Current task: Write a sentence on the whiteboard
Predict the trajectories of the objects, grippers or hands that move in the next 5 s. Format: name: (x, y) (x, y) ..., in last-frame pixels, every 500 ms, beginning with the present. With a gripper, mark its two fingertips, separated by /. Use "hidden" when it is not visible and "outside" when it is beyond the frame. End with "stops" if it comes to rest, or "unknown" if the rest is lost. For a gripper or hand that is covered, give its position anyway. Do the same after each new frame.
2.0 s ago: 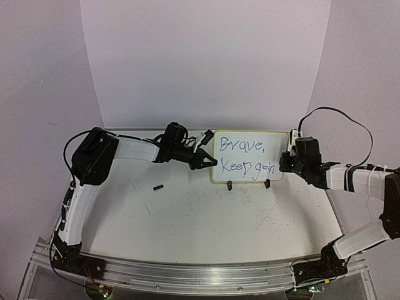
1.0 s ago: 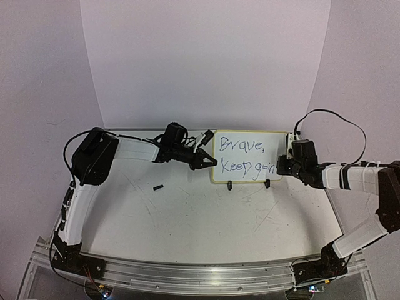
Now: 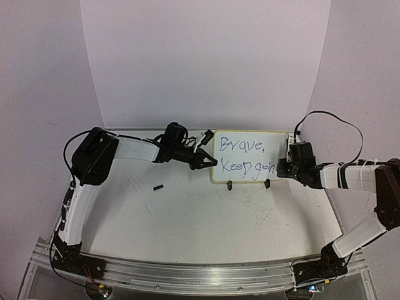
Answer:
white marker pen: (284, 169) (285, 166) (284, 167) (284, 170) (282, 174) (284, 165) (292, 160) (287, 158) (280, 159) (278, 159) (239, 158)
dark marker cap: (158, 187) (158, 187) (158, 187) (158, 187) (158, 187) (158, 187) (158, 187) (158, 187) (158, 187) (157, 187) (177, 155)
left gripper: (217, 163)/(216, 161) (217, 163)/(216, 161) (217, 163)/(216, 161) (217, 163)/(216, 161) (217, 163)/(216, 161) (217, 163)/(216, 161) (205, 166)/(204, 163) (182, 173)/(184, 169) (164, 184)/(168, 181) (156, 189)/(160, 187) (179, 154)/(179, 152)
right gripper: (277, 171)/(279, 168) (279, 167)/(280, 165) (278, 168)/(279, 166) (277, 171)/(279, 168) (276, 175)/(277, 172) (277, 165)/(279, 163) (286, 159)/(287, 156) (281, 157)/(282, 154) (275, 159)/(275, 156) (273, 160)/(274, 157) (235, 159)/(235, 157)

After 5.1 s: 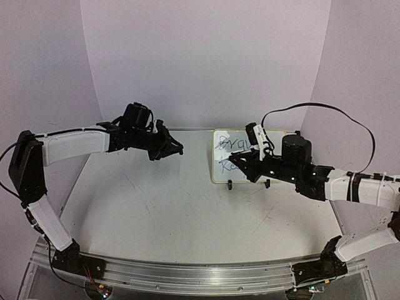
white marker pen: (233, 157) (213, 137) (216, 144) (202, 159) (198, 159) (196, 159) (196, 161) (190, 166) (179, 177) (170, 184) (166, 193)
dark marker cap: (181, 150) (182, 158) (179, 178) (182, 174) (182, 174) (182, 174) (182, 174) (181, 176) (171, 184) (163, 191) (162, 201)
left gripper: (182, 149)/(182, 146) (184, 157)/(184, 154) (181, 179)/(181, 175) (184, 174)/(184, 171) (185, 174)/(184, 172) (185, 174)/(184, 172) (185, 174)/(184, 172) (183, 176)/(183, 173) (174, 184)/(173, 182) (168, 191)/(166, 188) (166, 199)/(163, 198)
right gripper: (229, 159)/(229, 157) (209, 139)/(209, 136) (212, 144)/(212, 141) (199, 161)/(198, 159) (194, 161)/(194, 158) (192, 161)/(192, 159) (192, 163)/(192, 161) (187, 168)/(187, 166) (177, 178)/(176, 175) (169, 185)/(168, 182) (198, 167)/(202, 173)

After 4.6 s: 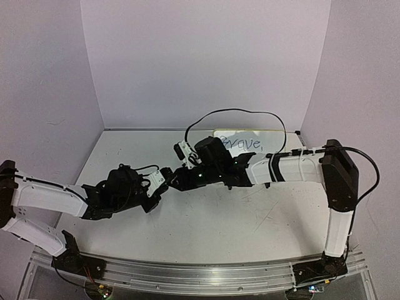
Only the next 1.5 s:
white marker pen: (168, 184) (165, 196) (163, 208) (157, 204)
dark marker cap: (162, 191) (162, 205) (162, 219) (153, 218)
left gripper: (167, 189)/(165, 187) (165, 202)/(163, 201) (164, 216)/(161, 216) (170, 144)/(167, 140)
right gripper: (169, 185)/(168, 182) (208, 161)/(213, 170) (247, 136)/(259, 157) (291, 117)/(301, 143)

